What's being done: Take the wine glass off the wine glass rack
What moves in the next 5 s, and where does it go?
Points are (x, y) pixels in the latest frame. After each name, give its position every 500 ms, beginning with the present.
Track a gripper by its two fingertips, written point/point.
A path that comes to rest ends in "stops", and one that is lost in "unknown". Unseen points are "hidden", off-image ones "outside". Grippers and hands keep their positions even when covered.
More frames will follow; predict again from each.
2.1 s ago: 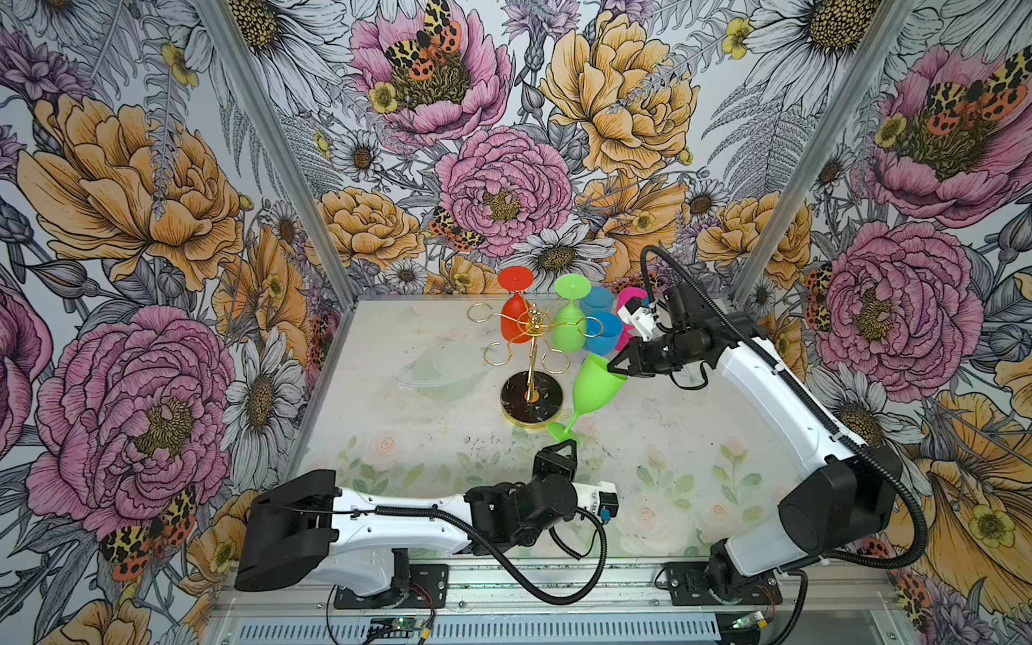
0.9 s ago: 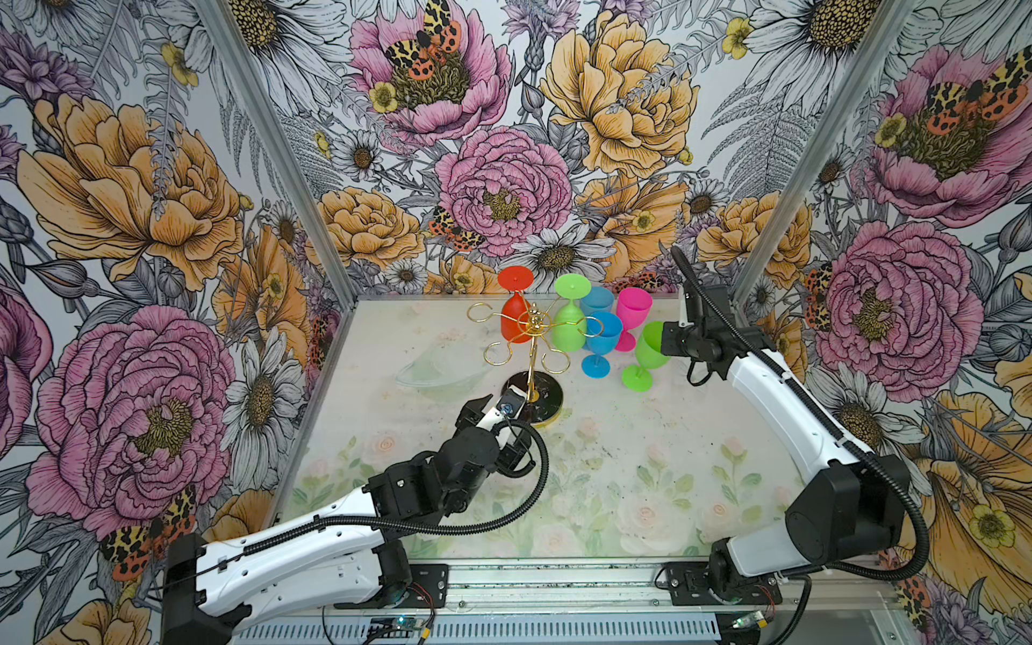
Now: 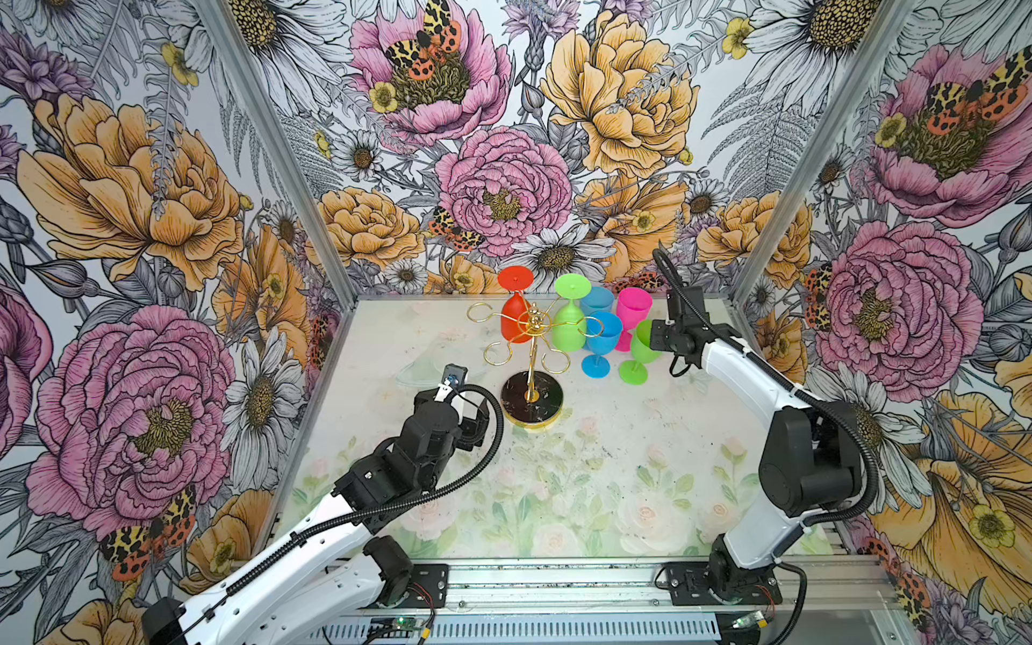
robot's right gripper: (666, 333)/(667, 333) (663, 328)/(664, 328) (657, 325)/(661, 326) (653, 326)/(659, 326) (649, 322)/(662, 324) (642, 301)/(663, 305) (614, 279)/(632, 283) (588, 279)/(603, 284) (584, 286)/(594, 292) (581, 285)/(587, 289) (580, 284)/(583, 287)

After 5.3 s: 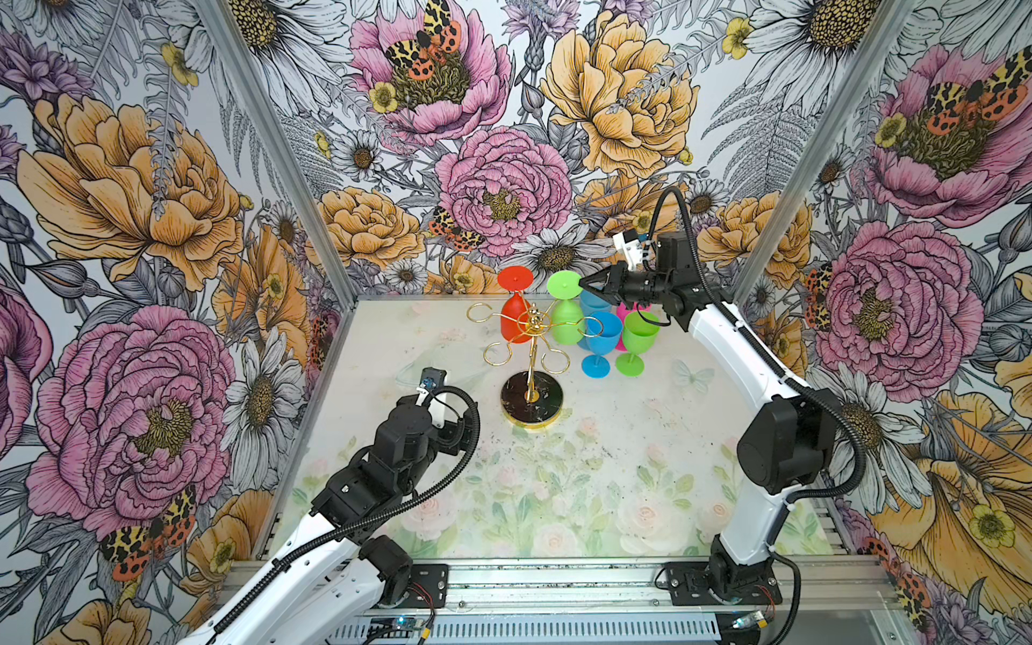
green plastic wine glass: (566, 310) (564, 307) (563, 306) (563, 306) (564, 309) (569, 312) (584, 311) (605, 308) (619, 322) (626, 342) (611, 370)
robot's left gripper: (431, 394)/(475, 405) (431, 394)/(475, 405) (431, 394)/(475, 405) (431, 394)/(475, 405) (431, 394)/(475, 405) (431, 394)/(475, 406) (437, 395)/(480, 408) (452, 397)/(492, 412) (480, 373)/(516, 389) (522, 361)/(549, 369) (551, 362)/(567, 363)
robot's right gripper: (580, 282)/(582, 283) (578, 281)/(579, 281) (578, 282)/(578, 282) (578, 280)/(578, 281) (579, 287)/(579, 288) (586, 287)/(587, 287) (604, 287)/(604, 288) (625, 285)/(626, 286) (649, 294)/(649, 294) (650, 324)/(650, 325) (633, 357)/(633, 357)

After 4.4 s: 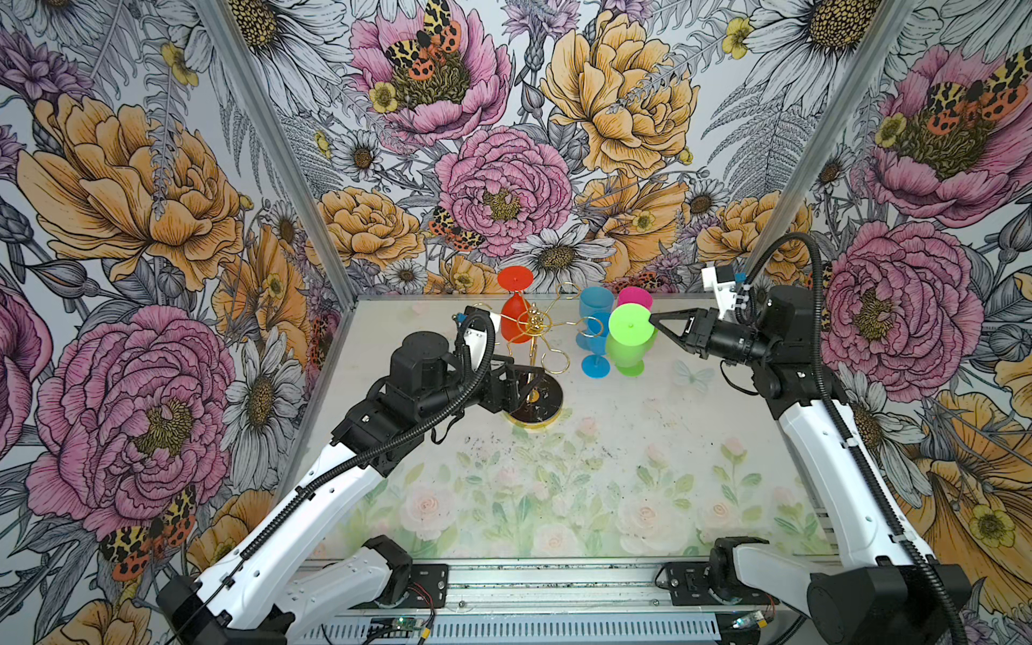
green plastic wine glass: (629, 335) (614, 366) (597, 384) (595, 384) (595, 383) (603, 379) (613, 387) (608, 402) (594, 405) stops
robot's left gripper: (512, 361)/(542, 372) (547, 361)/(564, 362) (570, 378)/(581, 378) (582, 380)/(588, 380) (586, 382)/(588, 382) (591, 383)/(591, 383) (597, 391)/(598, 391) (605, 426)/(605, 427) (581, 456)/(582, 458) (566, 455)/(566, 456) (565, 445)/(565, 447)
robot's right gripper: (652, 317)/(652, 317) (640, 349)/(640, 349) (620, 366)/(620, 366) (617, 366)/(617, 366) (617, 366)/(617, 366) (622, 363)/(622, 364) (658, 340)/(663, 348) (672, 359)/(690, 368) (644, 356)/(662, 363) (618, 362)/(634, 367) (613, 364)/(627, 368)

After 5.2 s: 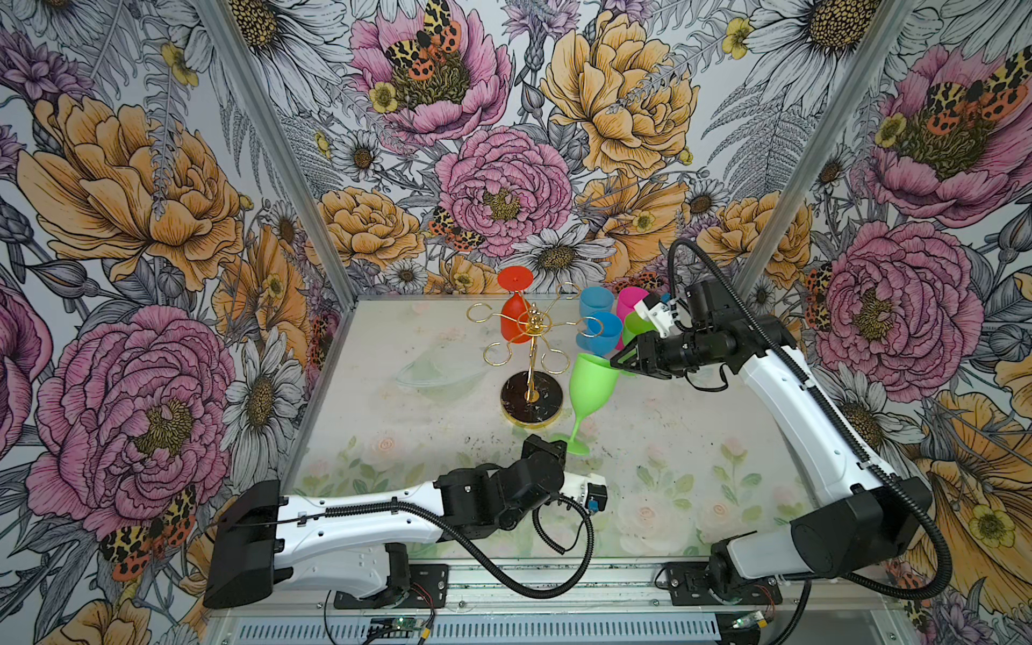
green plastic wine glass: (589, 400) (590, 398) (589, 395) (596, 391) (607, 378) (612, 366) (609, 367) (604, 369) stops
robot's left gripper: (564, 443)/(563, 444) (561, 439)/(561, 441) (559, 438)/(558, 441) (566, 430)/(564, 463) (546, 412)/(569, 453) (508, 391)/(548, 422) (482, 390)/(525, 409) (465, 388)/(509, 400) (459, 389)/(504, 400) stops
robot's right gripper: (612, 363)/(624, 367) (608, 366)/(614, 369) (612, 368)/(612, 368) (619, 363)/(620, 363) (633, 351)/(633, 351) (637, 343)/(638, 343) (634, 346)/(635, 346) (627, 348)/(628, 348) (625, 350)/(626, 350) stops

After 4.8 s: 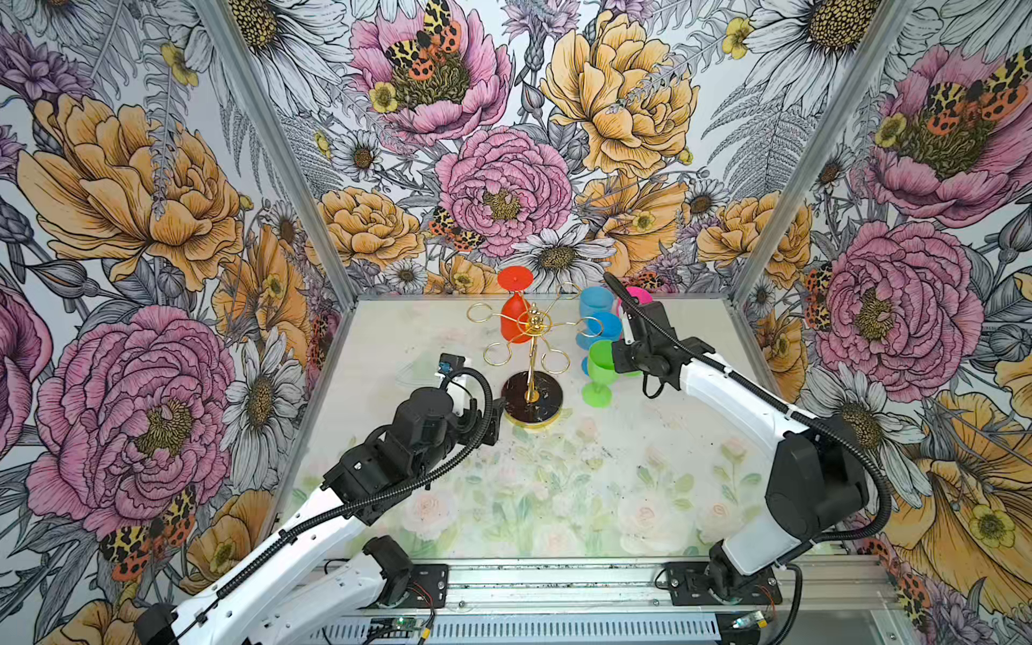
robot's left gripper: (457, 390)/(502, 401) (449, 377)/(495, 385) (433, 332)/(474, 333) (447, 298)/(471, 289) (469, 285)/(485, 276) (481, 282)/(492, 273) (495, 286)/(503, 277) (501, 285)/(508, 277) stops
robot's right gripper: (620, 351)/(626, 350) (614, 348)/(635, 345) (617, 342)/(645, 341) (626, 351)/(653, 351) (628, 354)/(655, 352) stops

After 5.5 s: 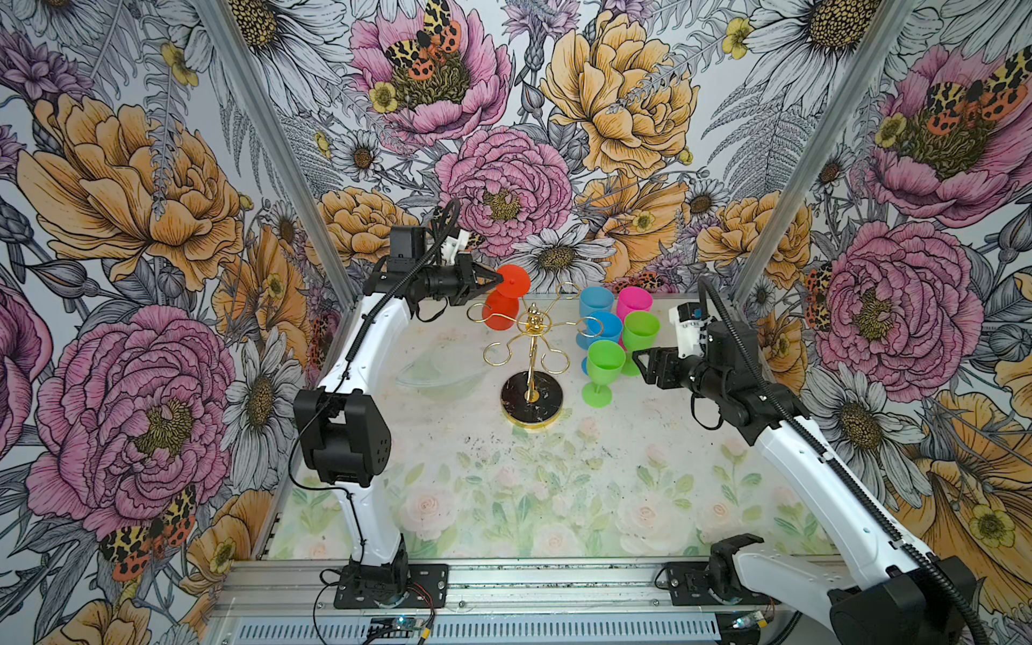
red plastic wine glass: (505, 298) (514, 302) (519, 300) (529, 295) (507, 287) (478, 279) (429, 290) (414, 339) (452, 386) (505, 424) (547, 419)
robot's left gripper: (502, 280)/(503, 279) (511, 281)/(512, 281) (515, 278)/(515, 277) (522, 273)/(522, 272) (519, 258)/(520, 257) (482, 256)/(482, 256) (432, 275)/(433, 274) (421, 328)/(422, 327) (453, 382)/(455, 382) (504, 426)/(505, 426) (544, 436)/(545, 438)

